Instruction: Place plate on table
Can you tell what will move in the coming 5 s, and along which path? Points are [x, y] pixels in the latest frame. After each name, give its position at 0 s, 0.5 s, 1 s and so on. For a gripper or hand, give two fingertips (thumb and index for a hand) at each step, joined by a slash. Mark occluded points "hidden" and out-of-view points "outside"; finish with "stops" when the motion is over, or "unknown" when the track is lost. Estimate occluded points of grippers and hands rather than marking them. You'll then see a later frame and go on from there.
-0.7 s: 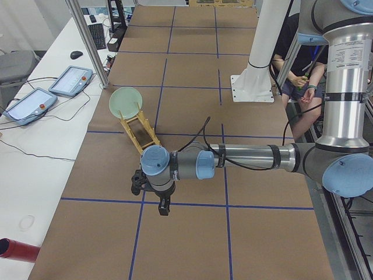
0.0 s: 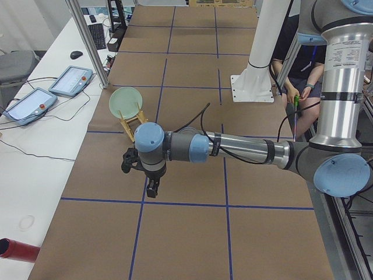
pale green plate: [125, 103] [125, 103] [125, 103] [125, 103] [125, 103] [125, 103] [120, 98] [115, 92] [118, 80] [133, 71] [146, 68]
green-handled reacher tool: [295, 125] hidden hidden hidden [295, 124] [295, 124] [306, 126] [318, 127] [323, 124] [315, 129] [305, 139]
black robot gripper: [151, 197]/[153, 195] [133, 151]/[134, 149] [126, 125]/[128, 122] [127, 111]/[129, 108] [127, 98]/[129, 96] [124, 97]/[126, 95] [119, 91]/[121, 88] [115, 84]/[116, 82] [115, 68]/[117, 66] [130, 56]/[132, 54] [145, 53]/[146, 51]
human hand on the left: [298, 95]/[294, 101] [296, 94]/[293, 99] [297, 93]/[293, 100] [298, 93]/[294, 101] [299, 93]/[295, 103] [299, 94]/[295, 103] [300, 92]/[296, 101] [301, 91]/[298, 98] [300, 88]/[298, 95] [298, 88]/[296, 96] [297, 92]/[294, 100]

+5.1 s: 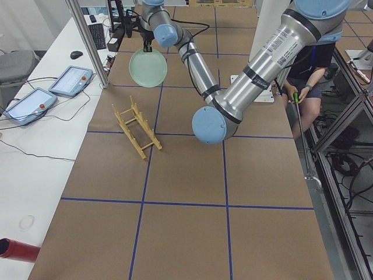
pale green plate: [148, 68] [167, 83] [181, 95] [187, 102] [188, 106] [189, 110] stops
green-handled reacher tool: [304, 141] [297, 130] [294, 125] stops
black robot gripper: [147, 52]/[149, 50] [169, 72]/[169, 69] [185, 86]/[185, 84] [183, 88]/[184, 85] [169, 80]/[171, 77] [156, 75]/[157, 72] [157, 134]/[159, 131] [159, 193]/[161, 190] [160, 219]/[163, 216] [162, 221]/[164, 218] [164, 222]/[165, 219]

